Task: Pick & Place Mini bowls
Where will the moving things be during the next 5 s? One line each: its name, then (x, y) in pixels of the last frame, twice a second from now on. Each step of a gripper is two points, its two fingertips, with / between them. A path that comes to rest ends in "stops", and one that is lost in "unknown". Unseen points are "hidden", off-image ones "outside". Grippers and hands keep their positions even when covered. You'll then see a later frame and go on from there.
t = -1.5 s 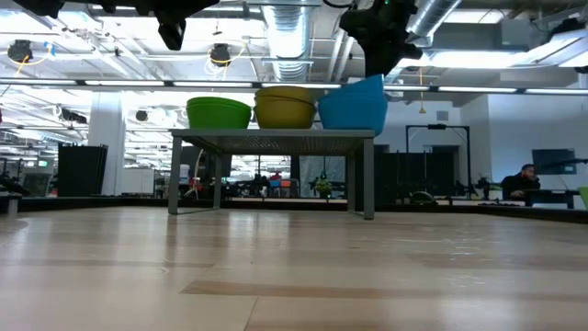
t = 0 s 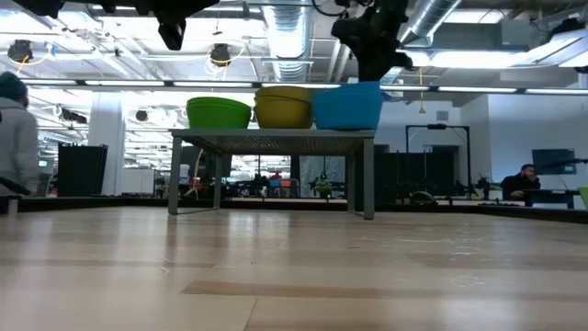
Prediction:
green bowl: (586, 202) (586, 202) (586, 202) (586, 202) (586, 202) (586, 202) (586, 202) (586, 202) (585, 208) (532, 207) (445, 198)
robot's right gripper: (362, 95)/(362, 95) (359, 103)/(363, 104) (352, 63)/(356, 66) (382, 28)/(385, 32) (484, 73)/(487, 77) (558, 130)/(560, 132) outside outside outside (573, 200)/(573, 200) (441, 186)/(442, 186)

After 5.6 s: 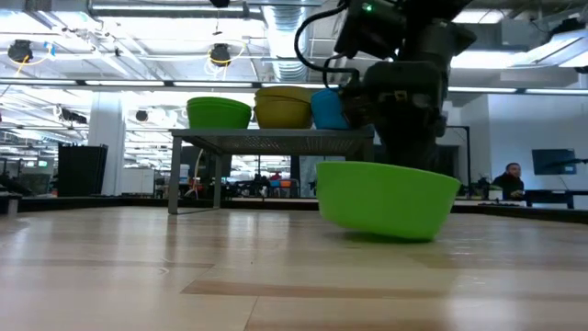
green bowl: (387, 200) (370, 199) (346, 183) (338, 187) (326, 191) (308, 194) (297, 191) (297, 187) (275, 179) (216, 91) (192, 29)
robot's left gripper: outside (282, 55)/(269, 39) (309, 98)/(296, 94) (306, 137)/(292, 138) (287, 161)/(271, 163) (277, 171)/(264, 175) (253, 199)/(239, 205) (246, 201)/(240, 203) (225, 198)/(224, 198) (165, 65)/(165, 64) outside
robot's right gripper: (390, 203)/(390, 203) (378, 201)/(378, 201) (356, 192)/(356, 192) (349, 188)/(349, 188) (342, 185)/(343, 186) (327, 165)/(331, 171) (319, 153)/(325, 160) (324, 143)/(329, 151) (328, 137)/(332, 146) (329, 145)/(331, 153) (331, 155)/(332, 162)

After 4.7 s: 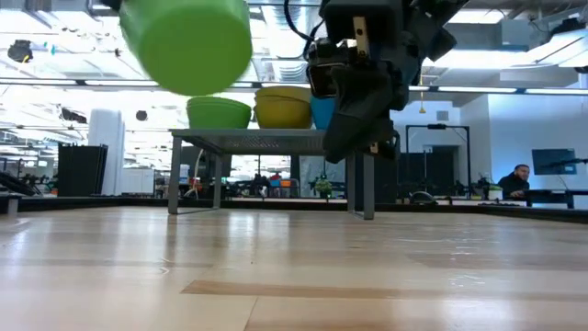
green bowl: (187, 35) (196, 25) (201, 42) (207, 59) (212, 75) (214, 88) (216, 101) (218, 109) stops
robot's left gripper: (147, 8)/(146, 8) outside (207, 30)/(207, 30) (212, 52)/(212, 52) (208, 60)/(208, 60) (211, 78)/(211, 78) (213, 86)/(213, 86) (216, 79)/(216, 80) (218, 58)/(216, 56) (189, 58)/(181, 52) (189, 75)/(181, 68)
robot's right gripper: (328, 151)/(330, 159) (326, 159)/(327, 164) (319, 162)/(321, 167) (318, 163)/(319, 167) (321, 161)/(322, 166) (321, 160)/(322, 165) (321, 160)/(322, 165) (321, 160)/(322, 165) (307, 156)/(309, 160) (298, 136)/(299, 143) (325, 137)/(325, 155)

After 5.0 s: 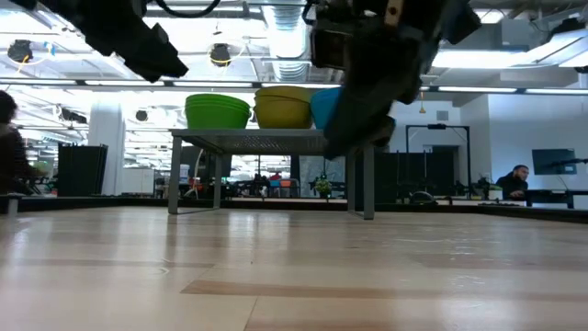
robot's left gripper: (189, 75)/(181, 68) (191, 76)/(183, 69) (195, 79)/(178, 64) (195, 78)/(179, 64) (195, 76)/(181, 60) (196, 74)/(182, 59) stops
robot's right gripper: (325, 137)/(325, 155) (444, 131)/(431, 164) outside outside outside outside outside outside outside outside outside

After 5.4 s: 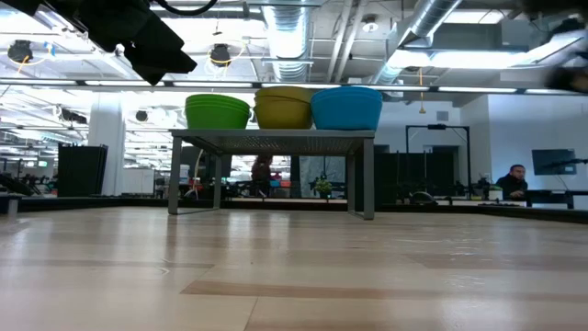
blue bowl: hidden (375, 3) (350, 18) (354, 40) (359, 61) (358, 78) (352, 91) (347, 100) stops
robot's right gripper: outside (383, 7)/(383, 7) (367, 23)/(367, 23) (371, 55)/(371, 55) (381, 68)/(381, 68) (380, 68)/(382, 69) (372, 69)/(376, 72) (359, 96)/(362, 97) (366, 96)/(366, 96) (361, 95)/(361, 96) (359, 107)/(364, 109)

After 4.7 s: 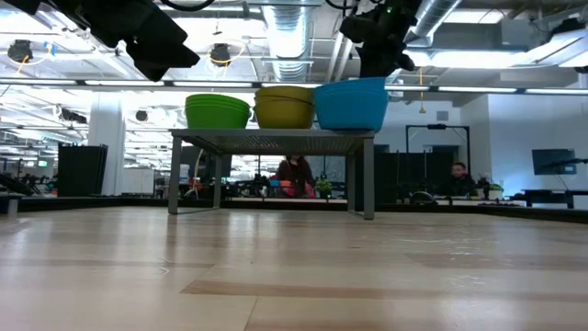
robot's left gripper: (200, 65)/(187, 48) (200, 65)/(187, 48) (201, 64)/(188, 46) (202, 62)/(189, 44) (202, 61)/(190, 42) (202, 61)/(190, 42) (203, 53)/(190, 34) outside outside outside (130, 14)/(129, 14)
robot's right gripper: (360, 95)/(361, 96) (358, 109)/(363, 111) (350, 61)/(355, 67) (369, 68)/(369, 68) (354, 109)/(354, 109) (352, 115)/(352, 115) (335, 91)/(335, 91) outside outside (428, 13)/(428, 13) (457, 41)/(457, 41)

